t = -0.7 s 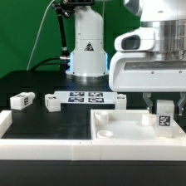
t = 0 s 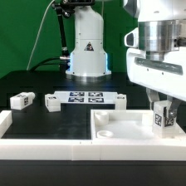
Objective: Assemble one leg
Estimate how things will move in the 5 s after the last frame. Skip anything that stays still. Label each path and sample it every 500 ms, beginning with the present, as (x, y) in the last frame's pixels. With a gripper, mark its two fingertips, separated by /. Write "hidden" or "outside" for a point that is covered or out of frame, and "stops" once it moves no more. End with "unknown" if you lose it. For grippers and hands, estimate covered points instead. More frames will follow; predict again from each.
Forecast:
gripper: (159, 111)/(168, 115) (160, 110)/(166, 115) (153, 109)/(178, 117) (150, 112)/(184, 117) (151, 113)/(184, 116) (158, 114)/(174, 115) (160, 114)/(173, 116) (167, 114)/(173, 118) (168, 114)/(171, 118) (160, 112)/(177, 120) (154, 114)/(184, 118)

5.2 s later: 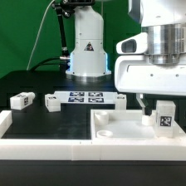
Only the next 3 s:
white table leg with tags: (165, 119) (165, 119) (165, 120) (157, 119) (146, 118) stops
white square tabletop: (135, 128) (135, 128) (135, 128) (129, 127) (119, 124) stops
gripper: (151, 114)/outside (150, 115)/(184, 115) (158, 115)/(174, 116) (151, 114)/(166, 116) (140, 112)/(153, 116) (133, 111)/(162, 119) (133, 111)/(162, 119)

